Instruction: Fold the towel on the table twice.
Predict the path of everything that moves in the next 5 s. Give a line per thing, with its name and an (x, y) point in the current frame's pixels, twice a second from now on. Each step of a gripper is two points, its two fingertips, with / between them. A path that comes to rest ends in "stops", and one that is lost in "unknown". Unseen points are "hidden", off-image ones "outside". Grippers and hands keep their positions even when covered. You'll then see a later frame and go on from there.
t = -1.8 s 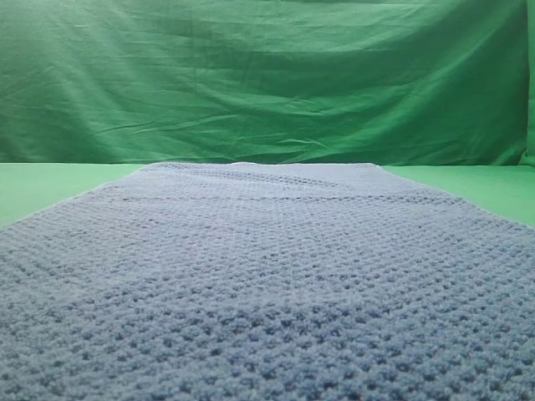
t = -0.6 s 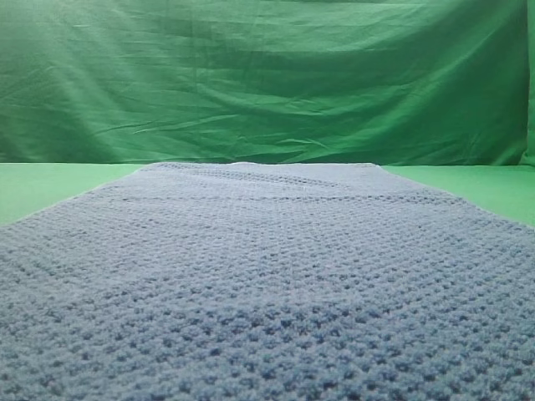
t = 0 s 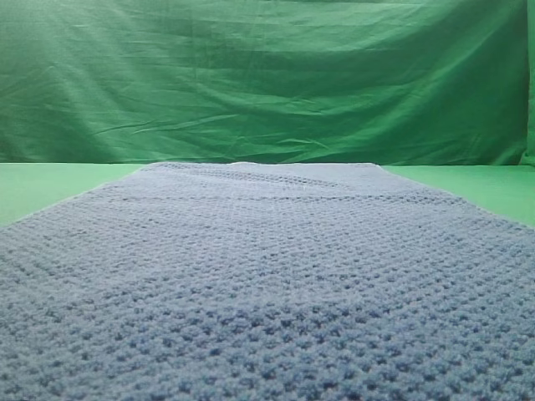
left gripper: outside outside outside outside outside outside outside (59, 132)/(77, 128) (55, 156)/(100, 148) (51, 179)/(123, 169) (51, 197)/(124, 187)
right gripper: outside outside outside outside outside outside outside (472, 138)/(492, 141) (450, 161)/(497, 166) (428, 185)/(502, 190) (425, 191)/(495, 194)

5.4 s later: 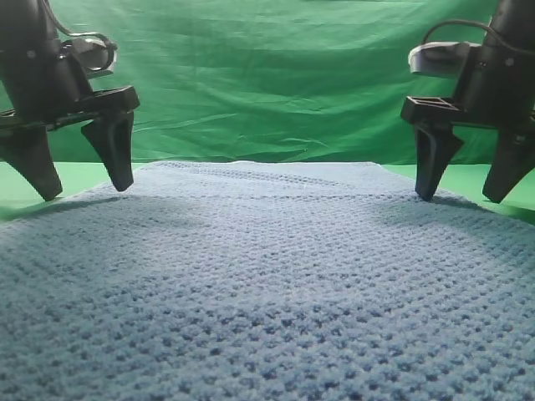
blue knitted towel: (267, 288) (267, 288) (267, 288) (271, 268) (273, 154) (273, 114) (273, 94) (271, 90) (273, 89) (277, 88) (274, 91)
left gripper: (53, 197)/(125, 188) (57, 198)/(116, 191) (82, 197)/(100, 194) (97, 142)/(108, 141) outside outside outside outside outside outside outside
right gripper: (424, 198)/(492, 200) (433, 199)/(489, 200) (448, 200)/(467, 200) (433, 119)/(445, 119) outside outside outside outside outside outside outside

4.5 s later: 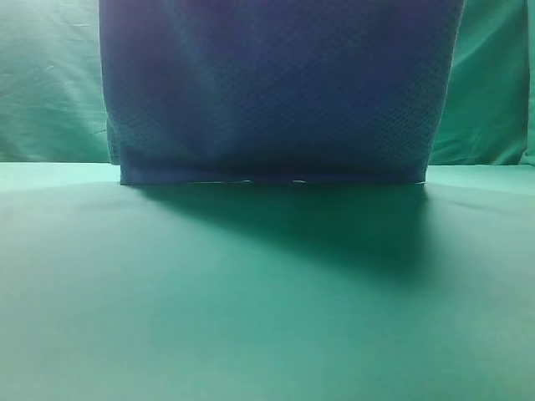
blue knitted towel: (278, 88) (274, 91) (271, 93) (269, 105) (271, 124) (279, 158) (287, 169) (293, 179) (292, 189) (288, 195) (288, 195)
left gripper: outside outside outside outside outside (34, 98)/(44, 91) (78, 118)/(88, 112) (113, 138)/(123, 133) (107, 158)/(127, 152) (84, 157)/(153, 145) outside
right gripper: outside outside outside outside outside outside outside (462, 109)/(473, 112) (454, 130)/(477, 133) (426, 119)/(510, 124) outside

